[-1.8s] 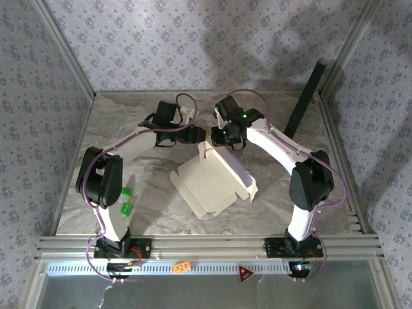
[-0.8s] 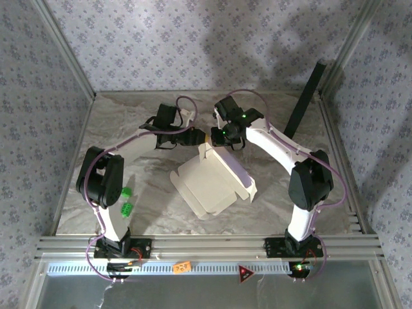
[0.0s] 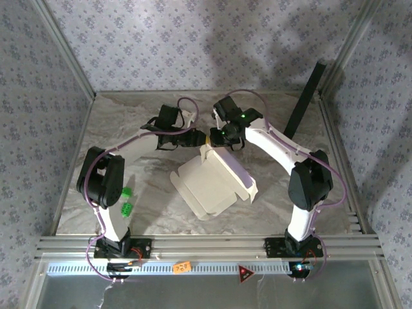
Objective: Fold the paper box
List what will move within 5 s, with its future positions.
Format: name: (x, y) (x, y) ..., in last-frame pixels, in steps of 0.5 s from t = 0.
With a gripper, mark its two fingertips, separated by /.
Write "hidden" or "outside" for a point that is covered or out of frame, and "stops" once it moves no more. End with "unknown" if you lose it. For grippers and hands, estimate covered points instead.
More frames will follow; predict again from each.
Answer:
purple and cream paper box: (214, 181) (214, 181) (214, 182) (214, 181) (213, 180) (213, 180) (212, 179) (211, 178) (210, 177) (209, 179) (203, 183)
robot's left gripper: (205, 142)/(208, 142) (206, 143)/(209, 142) (206, 143)/(209, 142) (198, 140)/(204, 140) (192, 143)/(197, 145) (203, 152)/(207, 156) (207, 152)/(209, 154) (205, 146)/(211, 152) (212, 148)/(214, 151) (211, 150)/(211, 150) (200, 156)/(201, 157)
robot's right gripper: (214, 144)/(217, 143) (219, 142)/(226, 141) (226, 153)/(229, 153) (226, 152)/(229, 152) (226, 152)/(229, 152) (226, 152)/(229, 152) (226, 152)/(229, 152) (226, 152)/(229, 152) (227, 152)/(229, 152) (226, 152)/(228, 152) (218, 158)/(220, 158)

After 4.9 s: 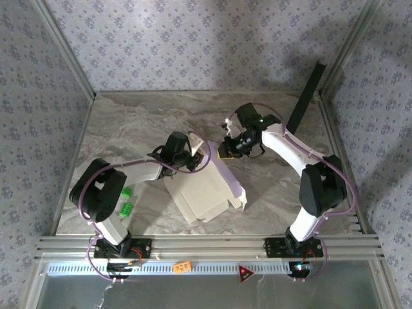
purple and cream paper box: (204, 183) (201, 182) (201, 182) (203, 182) (203, 182) (210, 181) (218, 178) (223, 174) stops
robot's left gripper: (202, 156)/(202, 156) (200, 154)/(204, 156) (201, 152)/(202, 152) (197, 152)/(202, 154) (198, 146)/(205, 149) (202, 146)/(204, 146) (197, 148)/(201, 150) (194, 152)/(201, 156) (190, 148)/(198, 151) (192, 139)/(197, 141) (192, 143)/(200, 146)
robot's right gripper: (219, 157)/(221, 157) (216, 158)/(218, 158) (215, 156)/(218, 156) (217, 155)/(219, 155) (217, 154)/(219, 155) (218, 152)/(221, 152) (221, 148)/(229, 148) (222, 141)/(229, 141) (220, 140)/(227, 141) (221, 142)/(227, 143) (225, 142)/(232, 143)

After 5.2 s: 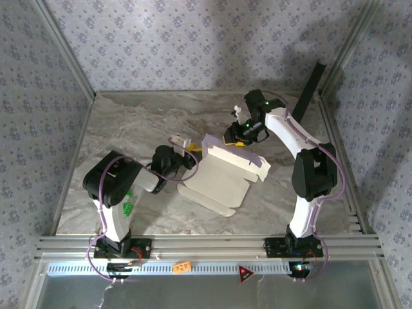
purple and cream paper box: (221, 175) (217, 174) (215, 173) (215, 173) (213, 172) (212, 173) stops
robot's left gripper: (194, 145)/(202, 149) (200, 139)/(205, 141) (203, 135)/(209, 138) (206, 133)/(211, 136) (205, 134)/(210, 137) (203, 132)/(208, 135) (203, 134)/(204, 134) (198, 137)/(204, 140) (196, 145)/(202, 148) (197, 149)/(204, 152) (200, 150)/(202, 151)
robot's right gripper: (226, 143)/(233, 145) (225, 146)/(232, 147) (224, 142)/(231, 143) (223, 141)/(230, 143) (221, 143)/(228, 144) stops

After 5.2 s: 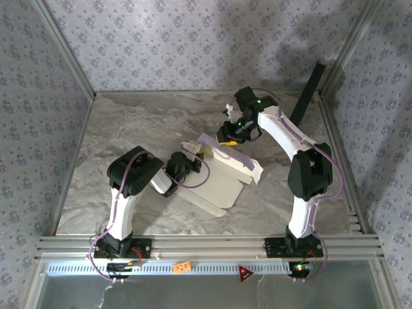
robot's left gripper: (201, 150)/(202, 151) (189, 155)/(194, 156) (189, 156)/(201, 161) (182, 129)/(195, 132) (193, 145)/(203, 145) (190, 151)/(197, 151) (186, 155)/(193, 155) (186, 155)/(193, 154) (186, 154)/(193, 154) (185, 154)/(193, 154) (176, 147)/(189, 149)
robot's right gripper: (219, 143)/(226, 144) (222, 142)/(229, 142) (227, 144)/(235, 145) (233, 148)/(248, 150) (235, 150)/(249, 153) (228, 148)/(241, 150) (227, 148)/(240, 150) (229, 151)/(240, 155) (228, 146)/(234, 151) (228, 146)/(230, 149) (213, 143)/(215, 146)

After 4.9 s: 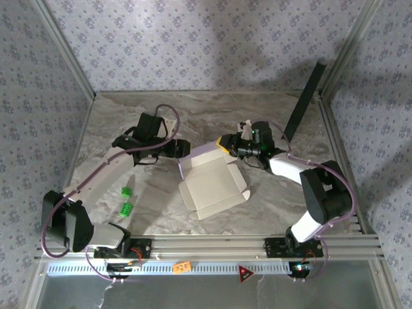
robot's left gripper: (177, 148)/(189, 149) (185, 146)/(198, 152) (198, 146)/(210, 157) (205, 146)/(213, 157) (199, 152)/(205, 159) (187, 158)/(196, 162) stops
robot's right gripper: (217, 142)/(219, 145) (223, 144)/(229, 149) (239, 144)/(247, 149) (245, 145)/(253, 151) (248, 147)/(255, 152) (233, 157)/(241, 160) (220, 157)/(228, 159) (218, 154)/(225, 157) (217, 154)/(223, 156) (215, 152)/(220, 156) (207, 155)/(212, 158)

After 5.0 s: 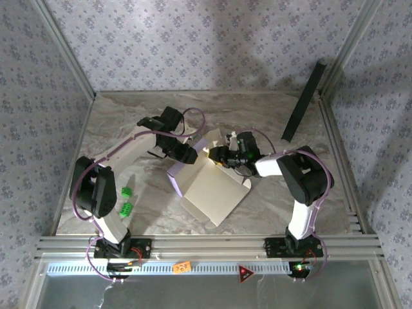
purple and cream paper box: (208, 180) (208, 180) (208, 179) (208, 180) (209, 184) (210, 189) (209, 189) (207, 191) (205, 193) (213, 187) (215, 187)
robot's left gripper: (186, 158)/(194, 161) (186, 158)/(194, 161) (186, 158)/(194, 161) (186, 158)/(194, 161) (190, 160)/(197, 166) (191, 162)/(197, 169) (192, 162)/(198, 169) (192, 162)/(198, 169) (192, 163)/(199, 169) (198, 161)/(205, 167) (199, 162)/(207, 166)
robot's right gripper: (207, 155)/(212, 158) (209, 160)/(212, 162) (209, 164)/(210, 164) (209, 164)/(209, 164) (219, 155)/(223, 155) (235, 148)/(243, 145) (226, 149)/(231, 145) (227, 151)/(227, 151) (224, 157)/(224, 157) (226, 153)/(227, 153) (224, 158)/(225, 158)

